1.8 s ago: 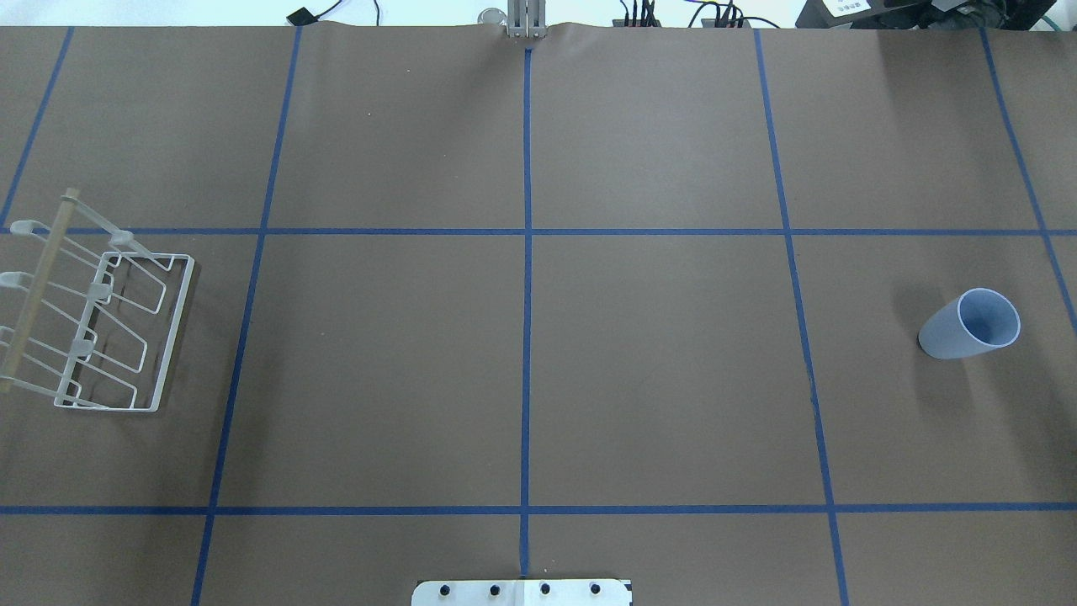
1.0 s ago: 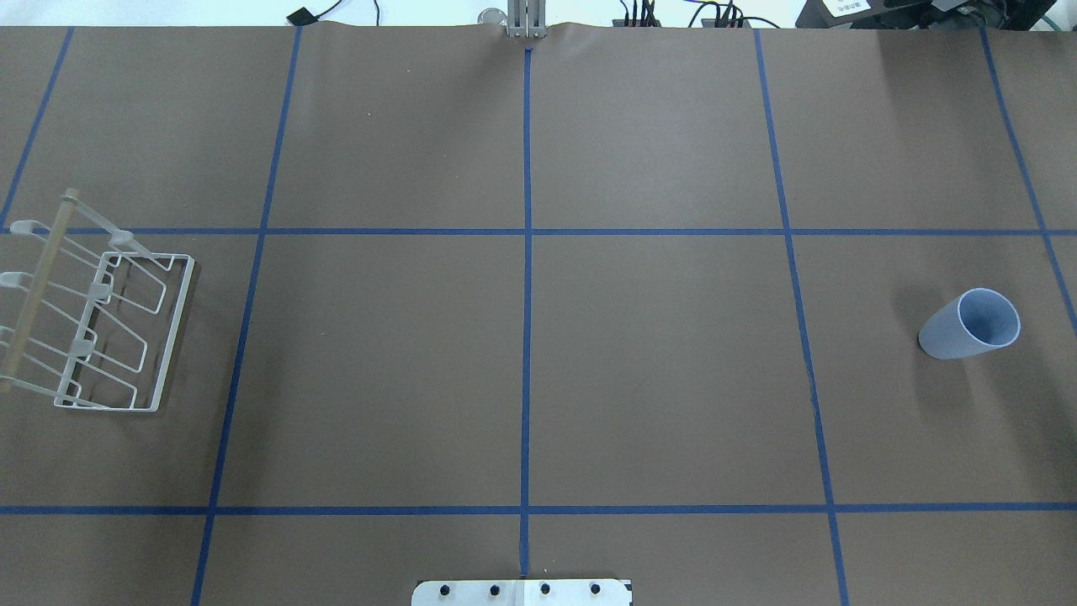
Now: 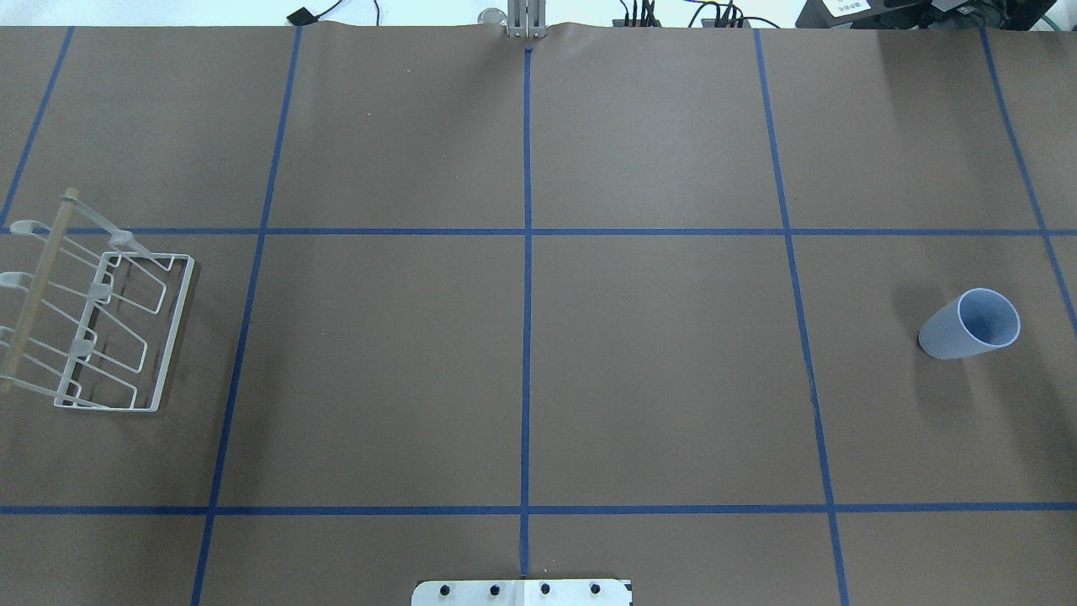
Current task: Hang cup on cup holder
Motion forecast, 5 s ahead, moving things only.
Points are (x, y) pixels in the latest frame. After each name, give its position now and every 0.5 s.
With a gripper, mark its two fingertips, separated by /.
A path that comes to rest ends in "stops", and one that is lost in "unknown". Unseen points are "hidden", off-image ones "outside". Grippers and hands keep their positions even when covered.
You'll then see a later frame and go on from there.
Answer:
robot's right gripper: outside outside outside outside outside (1045, 303)/outside (1007, 313)/(1066, 307) (1000, 317)/(1059, 312) (986, 327)/(1041, 322) (998, 327)/(1005, 326) (1010, 307)/(1013, 307)

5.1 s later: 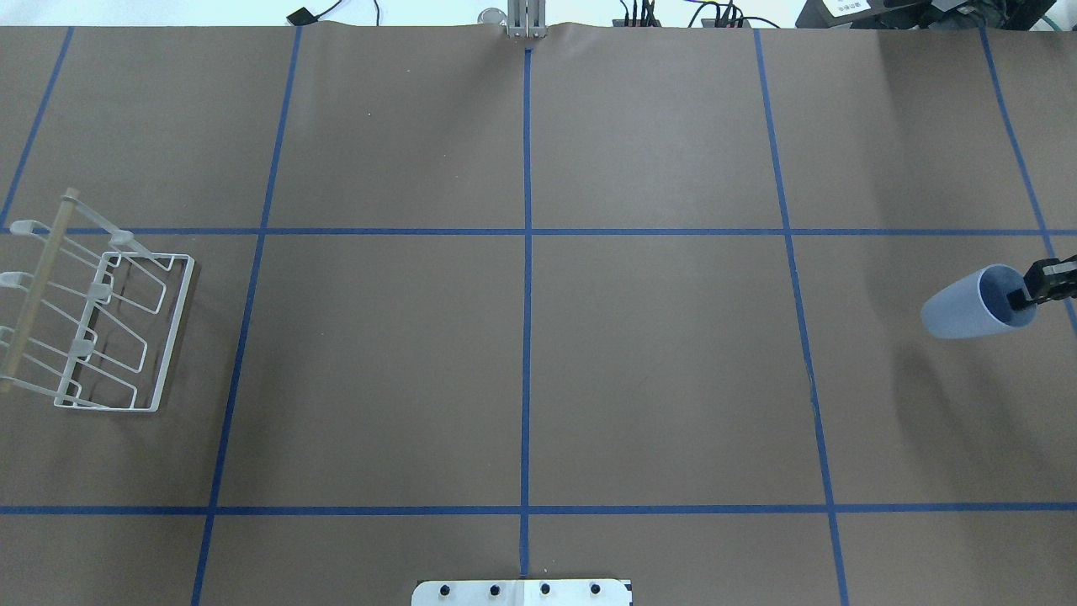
light blue cup: (981, 303) (950, 244) (908, 205) (850, 181) (770, 188) (698, 189) (652, 182) (605, 175) (582, 186) (557, 202) (550, 213)
robot's left gripper: outside outside outside/(47, 172) (164, 171)/(217, 138) (303, 209)/(354, 165) (399, 225)/(443, 162) (456, 217)/(473, 132) (459, 235)/(466, 144) (456, 248)/(450, 144) (461, 264)/(452, 156) (456, 275)/(440, 159)
robot's right gripper: (1012, 304)/(1014, 303) (992, 254)/(995, 254) (944, 212)/(946, 213) (880, 196)/(882, 197) (799, 206)/(801, 209) (729, 219)/(731, 221) (677, 228)/(678, 231) (643, 218)/(644, 222) (617, 233)/(618, 238) (595, 261)/(595, 266) (593, 280)/(593, 285)

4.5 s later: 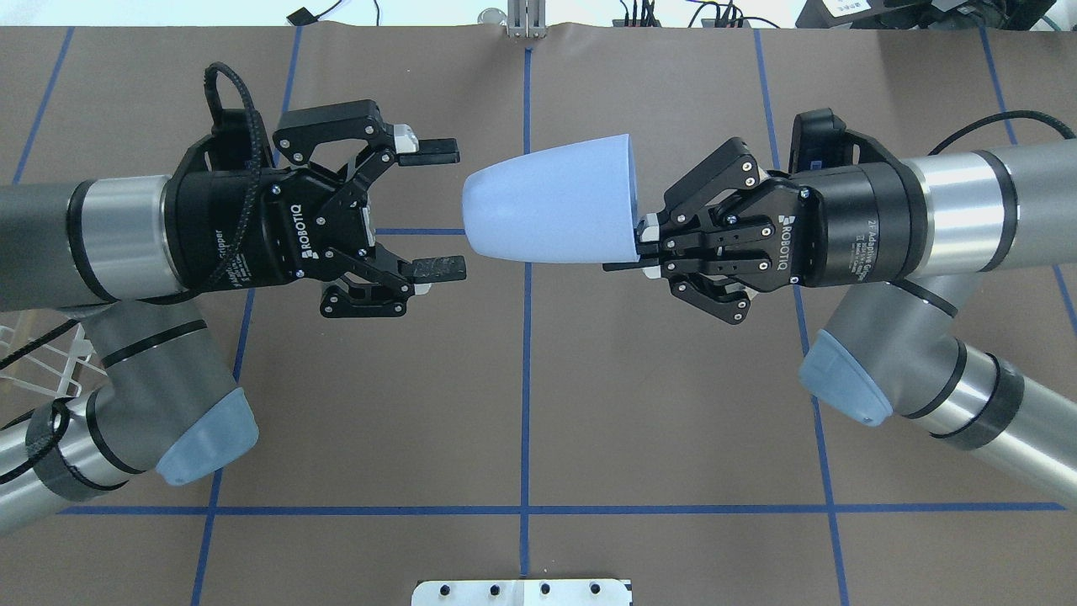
light blue cup: (557, 202) (550, 213) (544, 223) (537, 229) (531, 229) (529, 230) (531, 227) (520, 207) (457, 158) (394, 109) (320, 68)
robot's left gripper: (461, 264)/(452, 156) (456, 275)/(440, 159) (470, 300)/(457, 185) (474, 304)/(461, 189) (476, 302)/(463, 189) (482, 290)/(469, 183) (488, 274)/(477, 184) (486, 269)/(475, 183) (478, 256)/(466, 170) (412, 172)/(395, 83) (284, 113)/(283, 45)
robot's right gripper: (595, 261)/(595, 266) (593, 280)/(593, 285) (589, 282)/(589, 287) (578, 277)/(578, 283) (575, 278)/(575, 283) (573, 279)/(573, 284) (570, 276)/(570, 281) (565, 229)/(566, 271) (602, 162)/(601, 252) (689, 108)/(684, 192) (787, 82)/(792, 144)

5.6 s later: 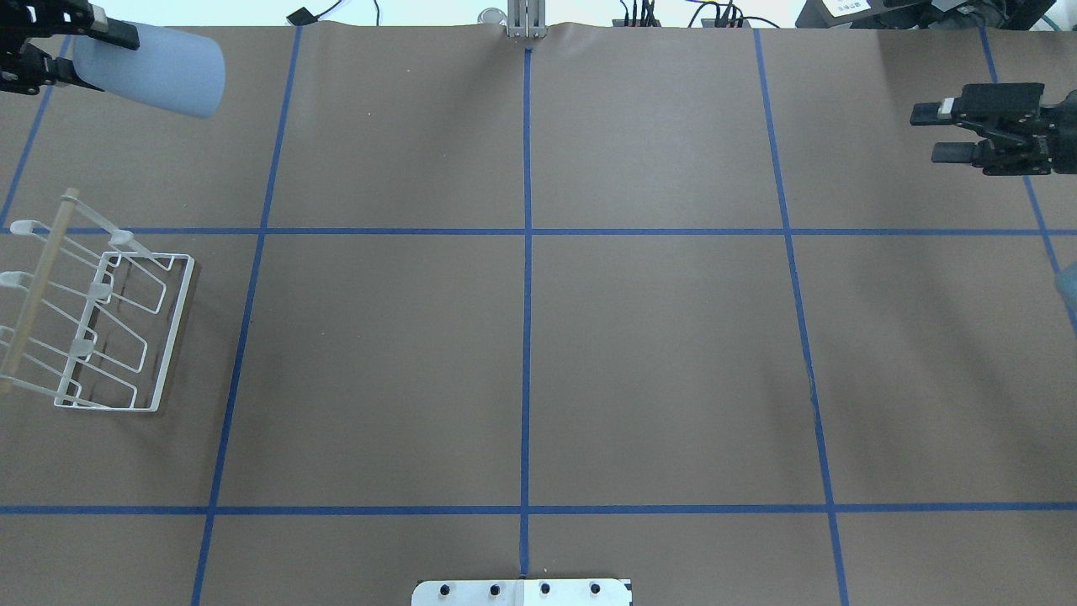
light blue cup: (151, 71) (119, 105) (86, 139) (62, 172) (81, 199) (98, 220) (115, 236) (123, 244) (136, 254) (151, 261) (151, 261)
robot's left gripper: (110, 81)/(138, 46) (36, 94)/(77, 79) outside/(46, 121) (31, 181)/(87, 182) (40, 196)/(95, 199) (51, 202)/(105, 206) (70, 220)/(122, 224) (80, 227)/(132, 232) (91, 235)/(143, 239) (56, 212)/(128, 218) outside/(9, 205)
robot's right gripper: (912, 116)/(933, 150) (952, 127)/(992, 143) (990, 138)/(1043, 140) (1021, 167)/outside (1027, 182)/outside (1025, 183)/outside (1025, 183)/outside (1025, 182)/outside (1022, 180)/outside (1022, 180)/outside (1040, 189)/outside

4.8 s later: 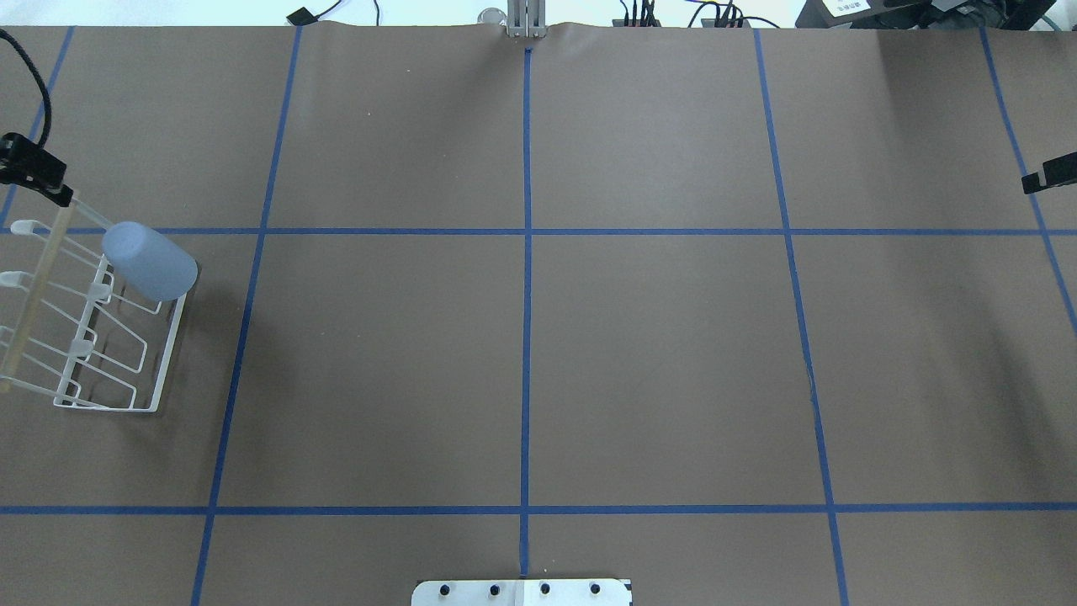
robot's left gripper: outside/(68, 203) outside outside outside outside outside outside outside stops
robot's right gripper: (1027, 186)/outside outside outside outside outside outside outside outside outside stops

